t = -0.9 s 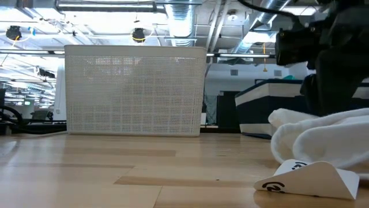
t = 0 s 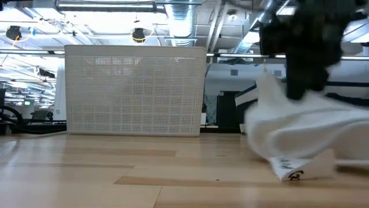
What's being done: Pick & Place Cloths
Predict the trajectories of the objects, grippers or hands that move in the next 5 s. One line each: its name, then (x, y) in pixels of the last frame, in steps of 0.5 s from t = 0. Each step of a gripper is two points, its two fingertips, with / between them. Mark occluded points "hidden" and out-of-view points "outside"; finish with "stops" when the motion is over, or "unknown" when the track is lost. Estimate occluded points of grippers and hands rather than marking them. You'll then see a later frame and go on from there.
white socks with paper tag: (307, 131) (239, 51) (275, 72) (295, 84) hidden hidden hidden hidden hidden hidden hidden
navy and white striped fabric bin: (306, 110) (306, 110) (306, 110) (306, 110) (302, 110) (296, 110) stops
robot's left gripper: outside outside outside (92, 5)/outside (100, 10)/outside outside outside outside outside outside outside
robot's right gripper: (291, 118)/(291, 119) (247, 32)/(247, 32) (288, 65)/(289, 65) (316, 105)/(316, 104) (308, 123)/(311, 122) (275, 71)/(286, 74) outside/(274, 11) outside outside/(284, 2) outside/(285, 19) (288, 38)/(278, 54)

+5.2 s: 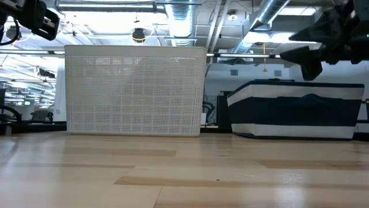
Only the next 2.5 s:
robot's right gripper: (286, 44)/(277, 59) (287, 52)/(279, 70) stops

